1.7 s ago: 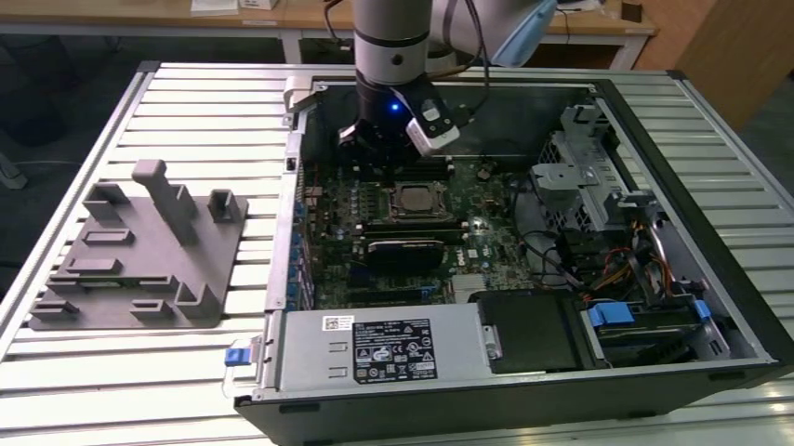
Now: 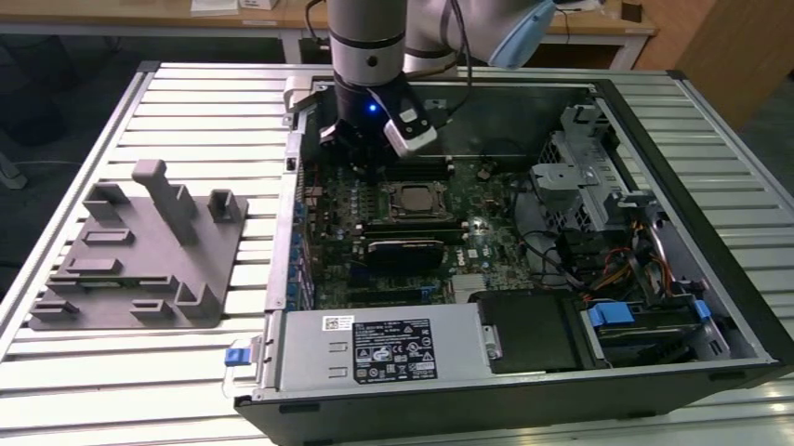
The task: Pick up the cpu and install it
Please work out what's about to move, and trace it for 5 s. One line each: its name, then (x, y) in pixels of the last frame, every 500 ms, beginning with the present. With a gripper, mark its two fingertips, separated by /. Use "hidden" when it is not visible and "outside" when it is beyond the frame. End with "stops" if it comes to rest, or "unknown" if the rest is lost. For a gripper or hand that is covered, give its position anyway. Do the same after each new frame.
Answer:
thin metal CPU socket lever: (375, 172) (375, 172) (375, 172) (375, 172) (375, 172) (375, 172) (376, 171) (379, 169) (388, 164) (401, 169) (409, 173)
gripper: (370, 181)/(370, 181) (369, 177)/(368, 177) (368, 172)/(368, 172) (369, 168)/(368, 168) (368, 163)/(368, 163) (368, 159)/(368, 159) (369, 159)/(368, 159) (374, 159)/(374, 159) (382, 159)/(382, 159) (390, 159)/(390, 159) (393, 159)/(393, 159)

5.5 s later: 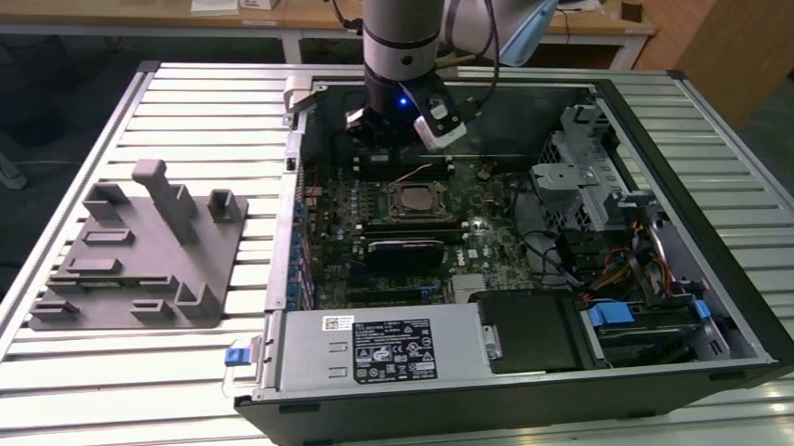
gripper: (393, 159)/(393, 159) (397, 160)/(396, 160) (403, 161)/(402, 161) (405, 163)/(405, 163) (407, 165)/(406, 165) (409, 168)/(408, 168) (410, 170)/(410, 170) (412, 169)/(412, 169) stops

